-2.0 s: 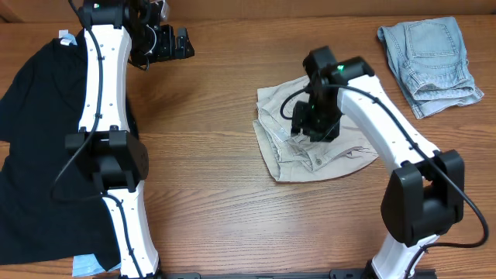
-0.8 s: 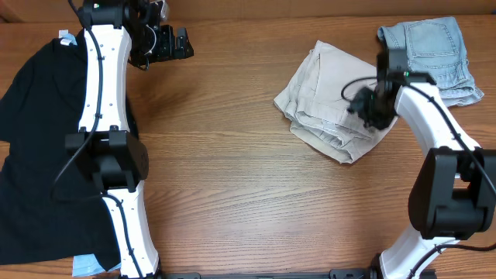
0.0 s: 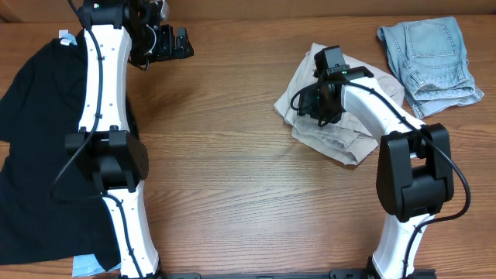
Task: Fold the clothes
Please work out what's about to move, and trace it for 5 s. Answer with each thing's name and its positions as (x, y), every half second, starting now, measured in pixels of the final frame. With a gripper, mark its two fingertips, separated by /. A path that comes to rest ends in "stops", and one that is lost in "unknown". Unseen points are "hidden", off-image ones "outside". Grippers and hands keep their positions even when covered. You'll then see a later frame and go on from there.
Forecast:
beige folded shorts: (341, 103) (344, 116) (350, 119) (351, 119) (351, 119) (351, 119) (336, 93) (347, 78) (357, 64) (367, 49) (400, 30)
robot's right gripper: (300, 112)/(319, 117) (316, 144)/(343, 145) (335, 127)/(363, 134) (355, 122)/(382, 146) (356, 154)/(377, 184) (358, 134)/(376, 162) (362, 118)/(365, 122) (348, 108)/(349, 109) (352, 75)/(353, 76) (386, 19)/(386, 20) outside

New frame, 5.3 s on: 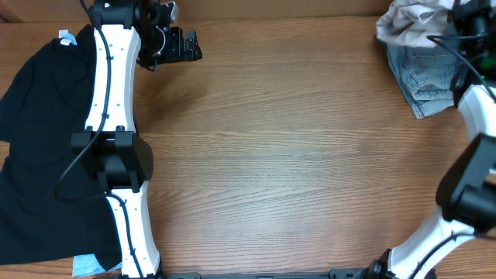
beige folded shorts: (420, 19) (426, 34) (430, 47) (430, 47) (430, 49) (427, 49) (413, 48) (396, 54) (390, 58) stops
folded blue denim shorts: (430, 65) (430, 65) (430, 65) (430, 65) (430, 65) (428, 66) (416, 65) (400, 70) (394, 73) stops
robot's left gripper: (169, 60)/(201, 54) (174, 51)/(206, 47) (177, 51)/(210, 48) (176, 51)/(210, 48) (175, 48)/(209, 46) (175, 50)/(209, 47) stops
robot's right gripper: outside (450, 40)/(450, 41) (455, 77)/(457, 101) (461, 13)/outside (421, 53)/(453, 66) (412, 59)/(442, 73) (391, 57)/(419, 73) (380, 59)/(408, 76) (380, 53)/(409, 72) (407, 20)/(446, 42) (397, 67)/(439, 89)

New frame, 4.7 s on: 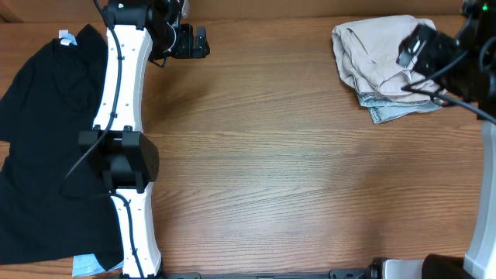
robot's left gripper: (175, 52)/(209, 50) (175, 52)/(209, 50) (175, 52)/(209, 50) (175, 52)/(209, 50) (175, 53)/(209, 50) (175, 53)/(209, 50) (175, 53)/(209, 50) (175, 53)/(209, 50) (175, 53)/(209, 50) (177, 53)/(211, 50) (161, 77)/(202, 80)
robot's right gripper: (402, 45)/(444, 67) (400, 69)/(443, 91) (393, 34)/(437, 53) (376, 89)/(416, 100) (364, 143)/(399, 150) (358, 152)/(389, 158) (351, 159)/(386, 159) stops

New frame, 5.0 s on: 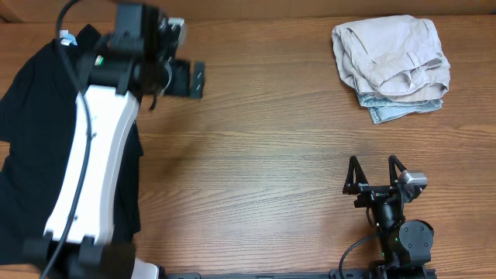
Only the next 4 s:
robot's left gripper: (161, 77)/(202, 80) (110, 113)/(156, 110) (124, 152)/(168, 153) (132, 162)/(174, 164) stops

